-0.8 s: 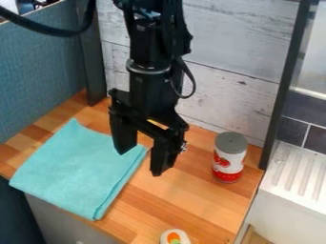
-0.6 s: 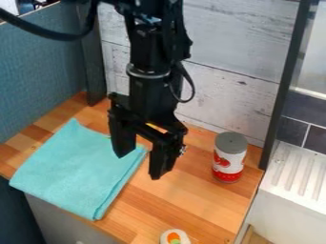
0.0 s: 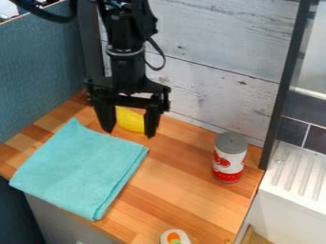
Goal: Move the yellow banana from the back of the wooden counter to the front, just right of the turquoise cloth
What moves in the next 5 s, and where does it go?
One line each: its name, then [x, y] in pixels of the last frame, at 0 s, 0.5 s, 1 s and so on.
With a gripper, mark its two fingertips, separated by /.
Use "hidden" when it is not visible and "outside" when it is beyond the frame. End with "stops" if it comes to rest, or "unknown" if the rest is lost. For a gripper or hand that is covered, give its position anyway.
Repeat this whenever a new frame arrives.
yellow banana: [133, 121] [133, 121] [133, 121] [133, 121] [133, 121] [133, 121] [133, 110] [151, 126] [160, 151] [156, 183] [153, 207]
black robot gripper: [109, 132]/[149, 137] [98, 124]/[135, 120] [99, 123]/[133, 114] [103, 125]/[132, 112] [108, 129]/[132, 113] [119, 131]/[136, 116] [118, 120]/[135, 105] [135, 133]/[160, 125] [143, 154]/[173, 154] [140, 185]/[170, 190] [138, 208]/[166, 216]

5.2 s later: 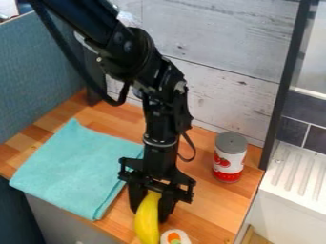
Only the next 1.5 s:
black robot gripper: [136, 213]/[162, 222] [131, 190]/[160, 202] [126, 167]/[157, 183] [122, 144]/[154, 164]

